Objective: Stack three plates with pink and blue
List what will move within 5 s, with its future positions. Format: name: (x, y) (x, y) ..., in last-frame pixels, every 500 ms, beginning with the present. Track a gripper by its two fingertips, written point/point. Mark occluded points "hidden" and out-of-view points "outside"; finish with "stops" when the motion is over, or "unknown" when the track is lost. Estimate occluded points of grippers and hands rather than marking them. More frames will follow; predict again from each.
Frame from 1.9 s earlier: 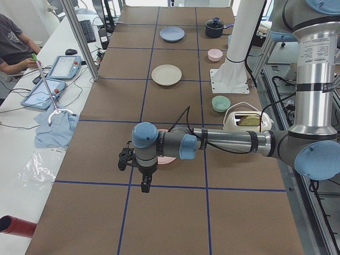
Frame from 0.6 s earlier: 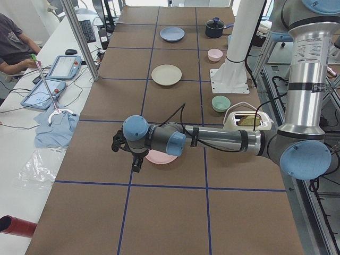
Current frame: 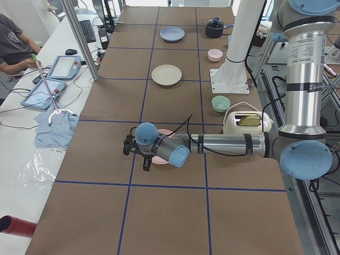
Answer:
pink plate: (163, 147) (163, 147) (163, 147) (163, 147) (163, 146) (164, 145) (160, 138) (153, 127) (148, 109) (148, 86) (155, 69)
robot's left gripper: (148, 166)/(151, 149) (158, 165)/(159, 150) (161, 167)/(162, 153) (161, 165)/(161, 159) (161, 164)/(161, 161) (163, 164)/(163, 160) (163, 161)/(164, 160) (156, 151)/(156, 150) (148, 124)/(147, 123) (155, 93)/(155, 92) (162, 79)/(162, 79)
robot's right gripper: (170, 5)/(170, 2) (169, 5)/(169, 2) (169, 5)/(169, 2) (169, 5)/(169, 2) (169, 5)/(169, 2) (169, 5)/(169, 2) (169, 5)/(169, 2) (168, 5)/(169, 2) (169, 9)/(168, 5) (167, 16)/(167, 12) (169, 25)/(168, 21)

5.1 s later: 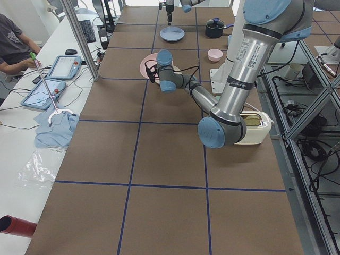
pink plate: (157, 66) (160, 67) (163, 69) (165, 70) (165, 72) stops
blue plate: (172, 34) (172, 34) (172, 34) (172, 34) (172, 34) (172, 34) (170, 29) (166, 29) (161, 37) (156, 45) (160, 58)
robot's left gripper: (163, 79)/(163, 78) (166, 77)/(166, 77) (170, 79)/(169, 79) (172, 80)/(171, 80) (169, 79)/(169, 78) (169, 82)/(167, 78) (170, 84)/(166, 74) (167, 90)/(163, 79) (159, 104)/(157, 91) (148, 122)/(150, 109) (140, 137)/(145, 123)
robot's right gripper: (169, 26)/(168, 22) (170, 29)/(169, 24) (171, 30)/(170, 26) (171, 31)/(171, 28) (171, 31)/(171, 29) (171, 30)/(171, 30) (170, 26)/(170, 25) (165, 20)/(165, 20) (158, 25)/(159, 25) (160, 43)/(160, 43) (166, 58)/(166, 58)

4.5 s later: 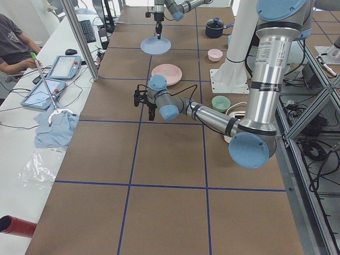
blue plate: (156, 46) (161, 59) (165, 71) stops
robot's left gripper: (147, 124)/(149, 111) (140, 137)/(145, 124) (140, 139)/(145, 125) (140, 140)/(145, 126) (138, 146)/(145, 133) (128, 162)/(138, 148) (128, 168)/(138, 154) (134, 176)/(143, 161) (141, 180)/(149, 163) (145, 184)/(152, 166) (147, 185)/(154, 167)
robot's right gripper: (160, 45)/(160, 45) (166, 59)/(166, 59) (168, 62)/(168, 62) (164, 58)/(166, 56) (159, 41)/(161, 37) (161, 27)/(160, 22) (167, 18)/(166, 13) (169, 12)/(170, 7) (170, 8)/(171, 5) (171, 4)/(172, 2) (172, 0)/outside

